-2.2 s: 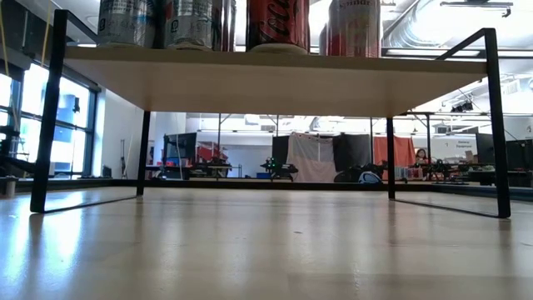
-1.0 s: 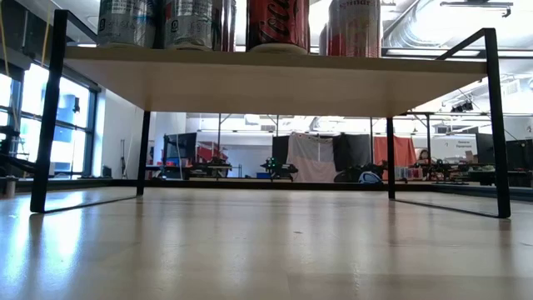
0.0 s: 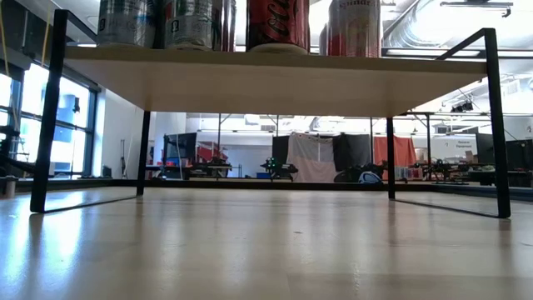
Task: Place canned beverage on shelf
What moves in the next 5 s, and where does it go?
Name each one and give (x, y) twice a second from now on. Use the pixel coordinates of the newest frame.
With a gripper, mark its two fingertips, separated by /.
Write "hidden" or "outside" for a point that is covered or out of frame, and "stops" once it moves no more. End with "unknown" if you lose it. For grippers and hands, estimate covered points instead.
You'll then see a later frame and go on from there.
pink and white Spindrift can: hidden (52, 0) (19, 0) (42, 59) (75, 101) (99, 114) (109, 117) (109, 117) (109, 117) (109, 117) (129, 118)
left gripper: outside outside outside (0, 62)/(122, 55) (5, 80)/(151, 69) (25, 76)/(181, 33) outside outside outside (10, 154)/(17, 140) (61, 193)/(67, 177)

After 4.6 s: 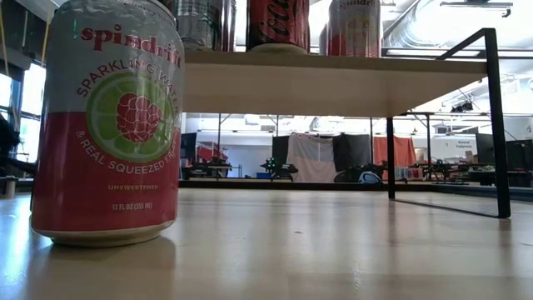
pink and white Spindrift can: (109, 117) (134, 118) (209, 119) (222, 121) (229, 122) (229, 122) (234, 121) (240, 121) (237, 120) (230, 116) (239, 119)
silver Diet Coke can: hidden hidden (128, 7) (128, 7) (128, 7) (128, 7) (128, 7) (128, 7) (133, 7) (153, 9) (153, 9)
silver Diet Coke can: (194, 7) (194, 7) (194, 7) (194, 7) (194, 7) (194, 7) (194, 7) (194, 7) (194, 7) hidden (206, 9)
left gripper: (10, 154)/(17, 140) (73, 203)/(80, 187) (142, 204)/(153, 183) (60, 185)/(69, 170) (12, 173)/(18, 163) outside outside outside outside outside outside
right gripper: outside outside outside outside outside (262, 18)/(237, 0) outside outside (278, 28)/(250, 0) (262, 28)/(233, 0) outside

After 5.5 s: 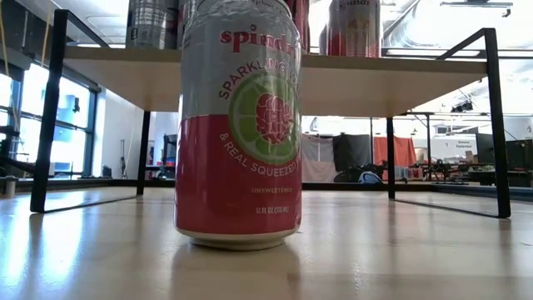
silver Diet Coke can: (153, 9) (153, 9) (156, 10) (153, 9) (147, 9) (146, 8) stops

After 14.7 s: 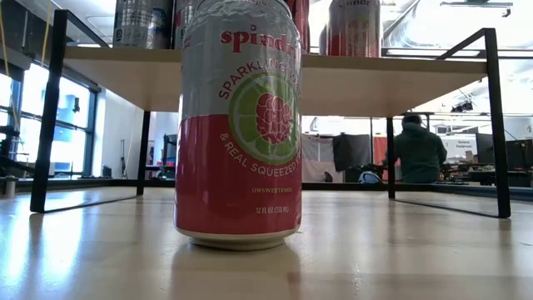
pink and white Spindrift can: (239, 119) (239, 119) (239, 119) (239, 119) (239, 119) (239, 119) (303, 78) (366, 37) (384, 10) (386, 1) (385, 4)
right gripper: outside outside outside (279, 13)/(262, 0) (279, 18)/(266, 0) (291, 35)/(279, 0) outside outside outside outside outside

